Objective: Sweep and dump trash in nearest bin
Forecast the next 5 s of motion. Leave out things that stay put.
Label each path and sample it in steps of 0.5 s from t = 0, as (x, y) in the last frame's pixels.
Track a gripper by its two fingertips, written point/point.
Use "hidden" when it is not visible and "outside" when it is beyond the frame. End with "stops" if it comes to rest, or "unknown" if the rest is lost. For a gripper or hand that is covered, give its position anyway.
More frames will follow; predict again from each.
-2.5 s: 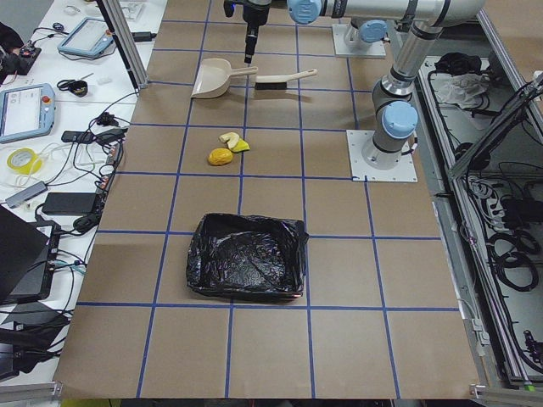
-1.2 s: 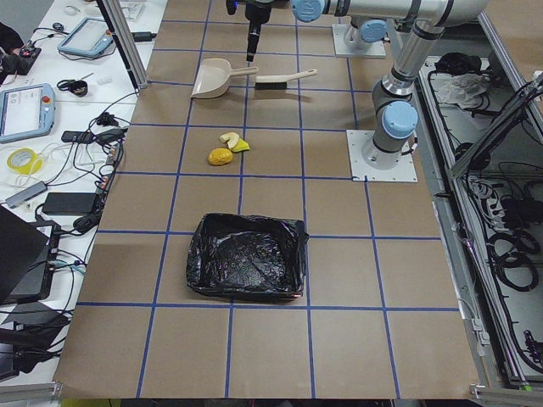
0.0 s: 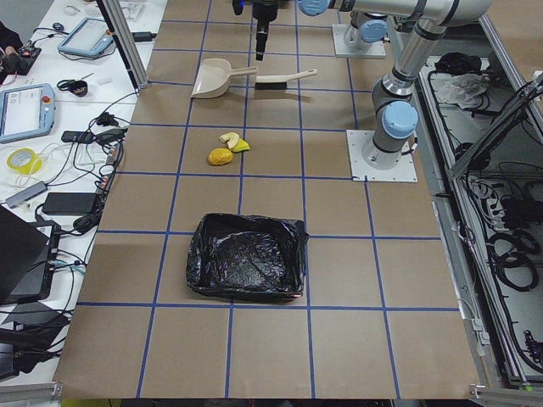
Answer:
robot's left gripper: (259, 61)/(261, 45) (260, 62)/(262, 46) (262, 64)/(263, 48) (262, 65)/(263, 48) (262, 65)/(263, 49) (262, 65)/(263, 48) (260, 65)/(261, 49) (234, 73)/(236, 56) (220, 79)/(224, 63) (226, 76)/(229, 62) (237, 79)/(241, 66)
robot's right gripper: outside (270, 1)/outside (275, 27)/(274, 14) (283, 51)/(280, 38) (292, 67)/(289, 54) (295, 80)/(293, 67) (299, 82)/(296, 69) (301, 83)/(300, 73) stops

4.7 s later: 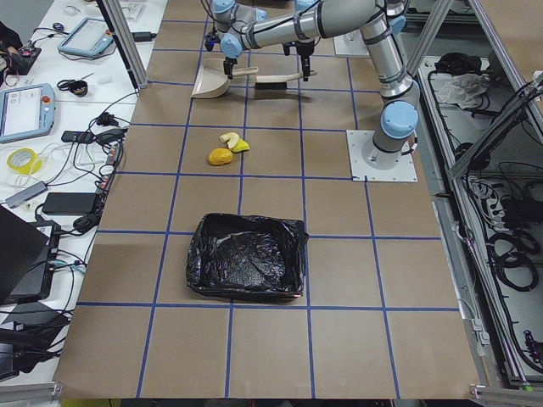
hand brush with black bristles: (279, 81) (279, 81) (279, 81) (279, 81) (279, 81) (279, 81) (277, 73) (276, 65) (277, 57) (277, 52) (274, 43)
robot's left gripper: (231, 79)/(235, 65) (239, 79)/(243, 67) (242, 77)/(244, 73) (237, 77)/(239, 73) (240, 80)/(240, 79) (241, 85)/(243, 81) (240, 86)/(244, 76) (240, 85)/(244, 75) (241, 82)/(242, 77) (240, 81)/(242, 76) (235, 81)/(237, 77)
robot's right gripper: (304, 81)/(303, 71) (303, 81)/(303, 73) (304, 82)/(303, 74) (304, 82)/(303, 75) (303, 81)/(303, 78) (303, 81)/(303, 77) (300, 75)/(300, 71) (300, 61)/(300, 57) (302, 55)/(302, 51) (301, 47)/(301, 43) (298, 38)/(299, 34)

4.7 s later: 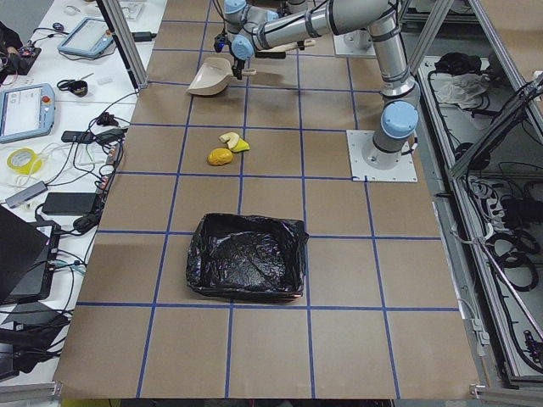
beige dustpan: (214, 76) (211, 91) (208, 105) (208, 124) (213, 149) (217, 173) (219, 182) (221, 186) stops
hand brush with black bristles: (277, 51) (273, 39) (268, 27) (259, 28) (246, 40) (233, 53) (229, 73) (228, 96) (234, 109) (241, 119) (247, 129)
robot's left gripper: (240, 80)/(242, 76) (230, 86)/(233, 81) (229, 105)/(234, 100) (226, 132)/(233, 128) (219, 170)/(228, 168) (212, 198)/(222, 197) (214, 205)/(223, 204) stops
robot's right gripper: (300, 43)/(300, 39) (298, 36)/(298, 32) (294, 29)/(294, 25) (284, 19)/(285, 16) (269, 29)/(269, 25) (257, 51)/(258, 47) (254, 76)/(255, 72) (252, 102)/(254, 98) (253, 114)/(257, 110) (263, 128)/(267, 125) (269, 137)/(272, 133)

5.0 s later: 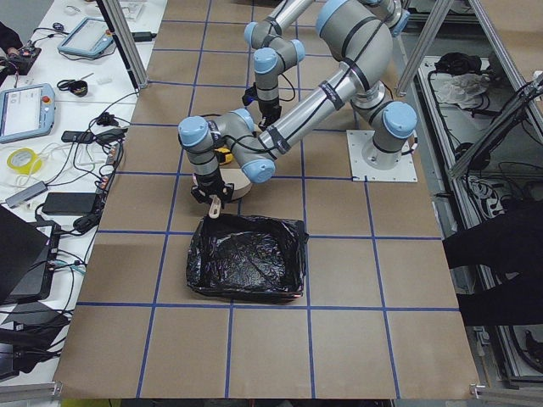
hand brush with black bristles: (247, 129) (243, 135) (240, 142) (244, 152) (248, 161) (249, 161) (244, 137) (245, 112) (248, 86) (253, 65) (266, 72)
orange-yellow potato-like lump: (221, 157) (217, 160) (214, 164) (210, 168) (206, 172) (204, 175) (204, 175) (202, 174) (200, 173) stops
yellow sponge piece: hidden hidden (238, 161) (237, 168) (235, 176) (234, 181) (235, 181) (234, 181) (233, 180) stops
robot's left gripper: (215, 208)/(224, 208) (215, 208)/(224, 207) (215, 208)/(224, 208) (215, 208)/(224, 208) (215, 208)/(224, 207) (215, 208)/(224, 207) (215, 208)/(224, 207) (214, 205)/(223, 204) (213, 200)/(222, 200) (215, 200)/(224, 199) (212, 194)/(221, 193)
robot's right gripper: (269, 136)/(272, 132) (264, 143)/(267, 140) (261, 154)/(263, 150) (262, 161)/(263, 157) (267, 171)/(268, 167) (275, 173)/(276, 169) (273, 155)/(274, 151) (257, 112)/(259, 108) (265, 75)/(265, 71) (285, 69)/(286, 65) (297, 75)/(298, 71)

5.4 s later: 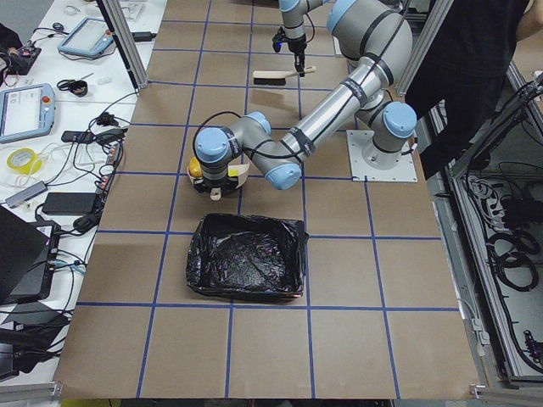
beige dustpan: (218, 177) (219, 177) (219, 177) (220, 177) (220, 178) (220, 179) (219, 178) (217, 177) (216, 177) (216, 176) (229, 209)
orange-yellow potato-like lump: (198, 168) (198, 169) (199, 169) (199, 170) (199, 170) (199, 170) (199, 170) (197, 170) (194, 169) (192, 168) (205, 195)
pale curved croissant piece: hidden hidden hidden hidden hidden hidden hidden hidden hidden (204, 182) (218, 213)
robot's left gripper: (213, 193)/(222, 193) (217, 198)/(225, 197) (219, 199)/(226, 199) (221, 201)/(225, 200) (216, 202)/(229, 200) (216, 202)/(229, 201) (217, 201)/(226, 200) (215, 199)/(224, 198) (213, 196)/(222, 195) (218, 202)/(228, 201) (233, 226)/(244, 224)

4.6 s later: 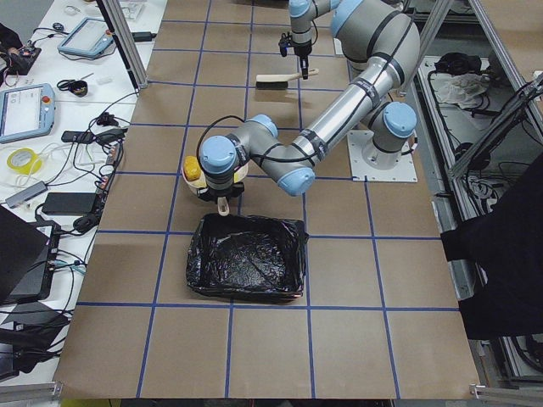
beige dustpan: (216, 176) (230, 212) (245, 248) (258, 271) (250, 270) (212, 235) (181, 202) (177, 180) (172, 157) (181, 130) (195, 101)
orange-yellow potato-like lump: (192, 168) (206, 198) (220, 226) (221, 231) (222, 235) (223, 236) (223, 237) stops
pale curved croissant piece: (204, 182) (220, 216) (235, 248) hidden hidden hidden (238, 265) stops
robot's left gripper: (220, 205)/(230, 203) (234, 230)/(245, 227) (256, 274)/(268, 271) (278, 303)/(291, 299) (255, 293)/(269, 288) (213, 254)/(228, 252) (182, 202)/(196, 200) (189, 179)/(198, 174) (194, 141)/(200, 136) (207, 100)/(210, 95) (221, 78)/(223, 73)
robot's right gripper: (305, 79)/(304, 76) (305, 80)/(304, 76) (305, 80)/(305, 76) (305, 81)/(305, 76) (303, 80)/(303, 75) (298, 78)/(298, 71) (285, 64)/(286, 55) (268, 25)/(267, 16) outside outside outside

